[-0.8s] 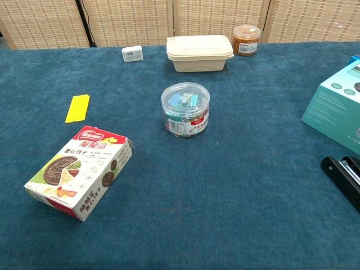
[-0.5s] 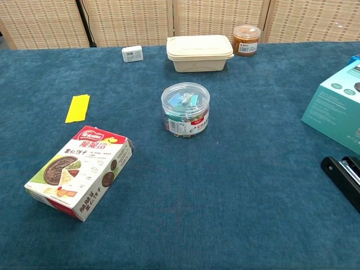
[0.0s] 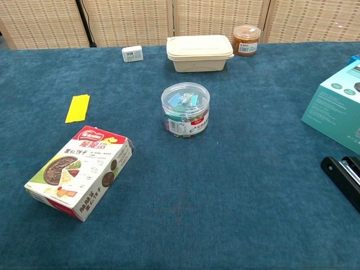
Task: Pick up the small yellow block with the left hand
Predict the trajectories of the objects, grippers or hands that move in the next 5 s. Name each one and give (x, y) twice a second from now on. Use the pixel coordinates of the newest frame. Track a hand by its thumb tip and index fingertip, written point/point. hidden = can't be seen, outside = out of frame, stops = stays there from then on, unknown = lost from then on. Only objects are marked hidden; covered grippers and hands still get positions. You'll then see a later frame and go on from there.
left robot hand: outside outside outside (52, 121)/(64, 74) (61, 124)/(74, 78) (67, 122)/(78, 78) (71, 119)/(82, 77) (65, 122)/(71, 107) (68, 118)/(75, 107) (70, 118)/(75, 111) (70, 118)/(73, 114)

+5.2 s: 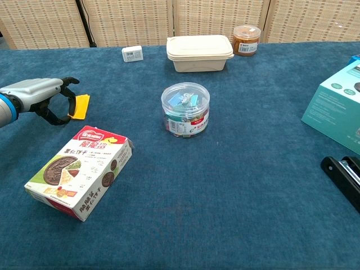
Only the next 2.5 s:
yellow tape strip: (78, 107) (79, 106) (78, 101) (73, 84) (65, 67) (60, 66)
left robot hand: (70, 118)/(71, 114) (70, 113)/(71, 109) (69, 99)/(70, 95) (62, 74)/(63, 70) (55, 52)/(58, 31) (49, 48)/(56, 0)

